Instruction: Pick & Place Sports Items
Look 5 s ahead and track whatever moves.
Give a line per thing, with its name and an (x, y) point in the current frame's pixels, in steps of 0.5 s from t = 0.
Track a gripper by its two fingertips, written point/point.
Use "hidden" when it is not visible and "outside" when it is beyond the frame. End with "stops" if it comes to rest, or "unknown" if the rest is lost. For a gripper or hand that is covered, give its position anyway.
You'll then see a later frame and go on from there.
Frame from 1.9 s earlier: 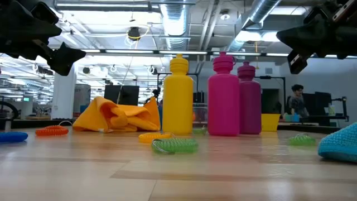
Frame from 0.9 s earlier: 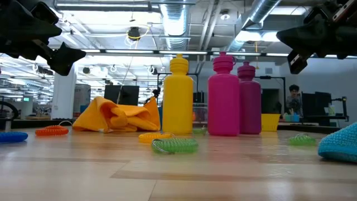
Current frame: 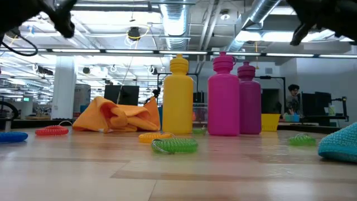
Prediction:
robot's left gripper: outside outside (93, 5)/outside (135, 31)/(142, 21) (144, 28)/(152, 23) (138, 33)/(146, 33) (137, 42)/(145, 43) (137, 42)/(145, 43) (137, 43)/(145, 44) stops
robot's right gripper: outside outside (279, 4)/(279, 4) (271, 28)/(271, 28) (265, 3)/(265, 4) (254, 22)/(258, 25) (246, 30)/(249, 35) (239, 35)/(245, 34) (228, 28)/(232, 35) (227, 37)/(226, 47) (227, 36)/(222, 44)

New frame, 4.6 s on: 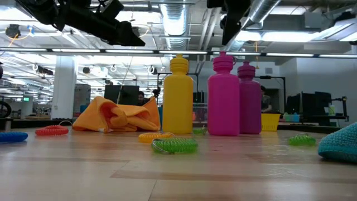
pink water bottle: (224, 97) (224, 97) (224, 97) (224, 97) (224, 97) (224, 97) (224, 97) (224, 94) (223, 89) (218, 86) (212, 83)
robot's right gripper: (227, 35)/(224, 45) (226, 34)/(223, 43) (220, 45)/(220, 54) (219, 47)/(220, 56) (227, 63)/(227, 70) (220, 66)/(221, 73) (223, 66)/(223, 73) (223, 67)/(223, 72) (225, 48)/(224, 54) (218, 13)/(218, 20) (219, 39)/(222, 42)

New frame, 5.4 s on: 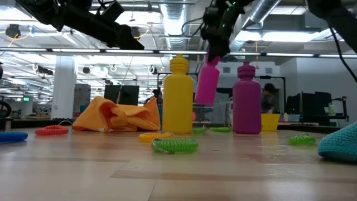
pink water bottle: (208, 80) (213, 86) (217, 92) (219, 98) (220, 104) stops
robot's left gripper: (136, 47)/(144, 48) (136, 47)/(144, 49) (135, 51)/(143, 53) (135, 52)/(142, 53) (135, 52)/(142, 53) (135, 52)/(142, 53) (135, 52)/(142, 53) (135, 52)/(143, 53) (135, 52)/(143, 53) (133, 57)/(141, 58) (133, 57)/(140, 59)
robot's right gripper: (210, 62)/(212, 65) (215, 72)/(218, 74) (218, 75)/(221, 77) (219, 85)/(222, 87) (218, 86)/(222, 88) (218, 85)/(222, 87) (216, 74)/(220, 76) (213, 54)/(216, 58) (208, 44)/(214, 50) (211, 37)/(215, 42) (240, 51)/(246, 54)

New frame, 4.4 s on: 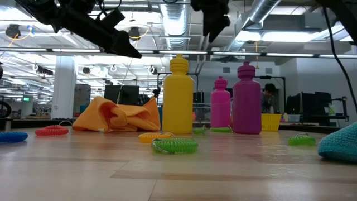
purple water bottle: (247, 100) (247, 100) (248, 100) (249, 100) (249, 100) (248, 101) (247, 101) (247, 101) (244, 97) (237, 77) (227, 56)
robot's right gripper: (206, 37)/(211, 43) (237, 44)/(243, 48) (245, 68)/(252, 71) (246, 67)/(250, 70) (247, 67)/(248, 71) (248, 65)/(247, 71) (246, 66)/(242, 70) (246, 72)/(242, 75) (246, 82)/(243, 85) (246, 63)/(244, 67) (229, 31)/(230, 34)

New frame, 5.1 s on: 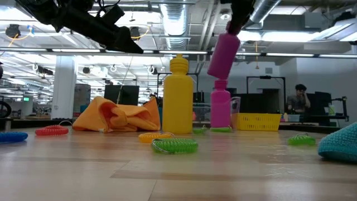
purple water bottle: (225, 51) (229, 75) (229, 83) (230, 92) (228, 100) stops
robot's left gripper: (135, 51)/(143, 52) (135, 51)/(143, 52) (135, 51)/(143, 52) (135, 51)/(143, 52) (135, 51)/(143, 52) (135, 51)/(143, 52) (136, 44)/(145, 43) (137, 36)/(146, 33) (146, 39)/(151, 30) (154, 31)/(159, 21) (169, 26)/(173, 14)
robot's right gripper: (230, 35)/(231, 37) (232, 58)/(232, 59) (233, 68)/(233, 70) (232, 68)/(233, 70) (232, 68)/(232, 70) (228, 67)/(229, 69) (229, 64)/(231, 65) (230, 50)/(232, 51) (223, 45)/(225, 46) (224, 54)/(228, 51) (239, 71)/(245, 68)

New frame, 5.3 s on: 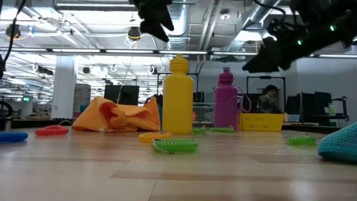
yellow water bottle: (178, 97) (178, 97) (179, 97) (179, 97) (179, 97) (180, 94) (182, 89) (183, 81) (181, 64) (182, 70) (184, 92)
robot's left gripper: (168, 44)/(173, 34) (175, 58)/(181, 47) (179, 67)/(185, 57) (175, 74)/(180, 64) (179, 73)/(185, 64) (182, 78)/(188, 70) (181, 77)/(185, 73) (187, 57)/(191, 52) (181, 42)/(186, 38) (182, 56)/(187, 53) (181, 79)/(186, 78)
robot's right gripper: (243, 69)/(248, 71) (250, 79)/(256, 80) (250, 81)/(257, 82) (250, 81)/(257, 82) (250, 81)/(257, 82) (250, 81)/(257, 82) (250, 81)/(257, 82) (250, 82)/(257, 83) (251, 83)/(258, 83) (252, 84)/(259, 84) (251, 89)/(258, 88)

